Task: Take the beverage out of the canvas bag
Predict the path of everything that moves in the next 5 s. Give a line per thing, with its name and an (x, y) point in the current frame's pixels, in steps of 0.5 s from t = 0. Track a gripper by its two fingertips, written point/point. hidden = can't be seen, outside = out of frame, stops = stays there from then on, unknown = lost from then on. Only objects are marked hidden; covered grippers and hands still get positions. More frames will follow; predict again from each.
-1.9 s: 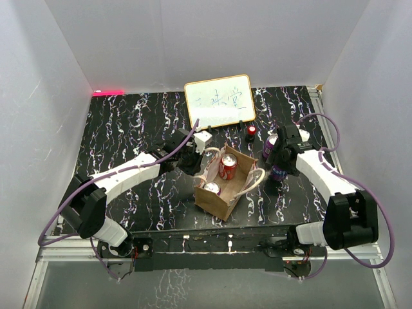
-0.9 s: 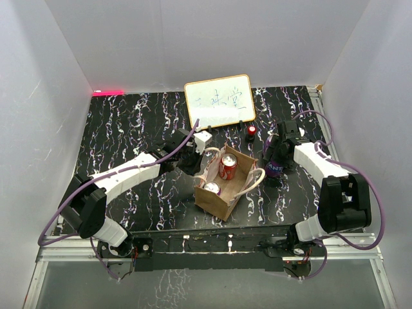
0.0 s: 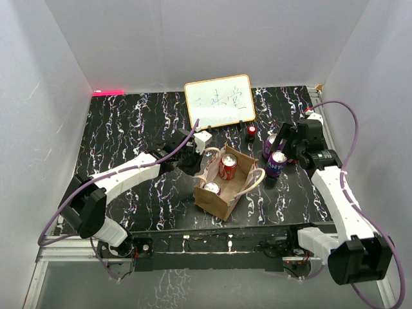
red cola can: (228, 167) (228, 167) (228, 167) (228, 167) (228, 167) (227, 165) (227, 164) (226, 164) (226, 162) (228, 158) hidden
right gripper: (283, 153)/(272, 144) (250, 160)/(238, 153) (231, 172)/(221, 165) (233, 173)/(222, 175) (234, 171)/(220, 175) (234, 167)/(217, 172) (234, 166)/(218, 170) (234, 165)/(218, 169) (234, 164)/(219, 166) (240, 158)/(226, 158) (257, 142)/(242, 143)

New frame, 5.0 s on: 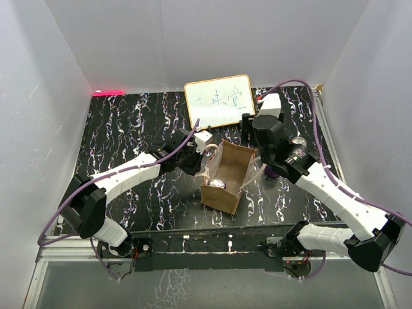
right gripper: (258, 141)/(243, 142) (304, 137)/(290, 133) (311, 167)/(299, 163) (303, 171)/(290, 160) (301, 171)/(287, 159) (297, 167)/(282, 153) (286, 150)/(270, 139) (245, 162)/(227, 155) (233, 186)/(221, 180) (230, 193)/(217, 188) (223, 199)/(213, 190)

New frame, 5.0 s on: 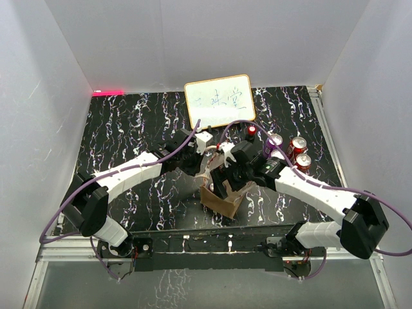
purple soda can: (217, 193) (217, 195) (216, 196) (216, 194) hidden hidden hidden (285, 174) (282, 180) (279, 185) (278, 185)
right gripper: (223, 199)/(213, 190) (221, 202)/(208, 191) (219, 202)/(206, 191) (219, 200)/(206, 189) (221, 196)/(209, 183) (229, 181)/(217, 176) (264, 157)/(250, 153) (284, 171)/(271, 162) (288, 183)/(276, 172) (282, 189)/(270, 177) (282, 189)/(269, 177)

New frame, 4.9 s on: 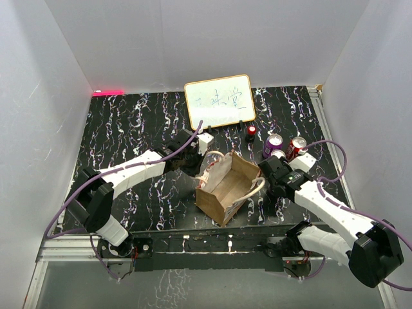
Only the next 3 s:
left gripper: (196, 176)/(200, 173) (196, 176)/(200, 173) (196, 176)/(200, 173) (196, 176)/(200, 173) (199, 176)/(207, 167) (191, 158)/(198, 141) (125, 130)/(105, 121)
right gripper: (282, 189)/(269, 177) (283, 189)/(268, 176) (284, 188)/(267, 174) (283, 180)/(266, 167) (280, 162)/(262, 153) (278, 140)/(260, 136) (291, 115)/(311, 110)

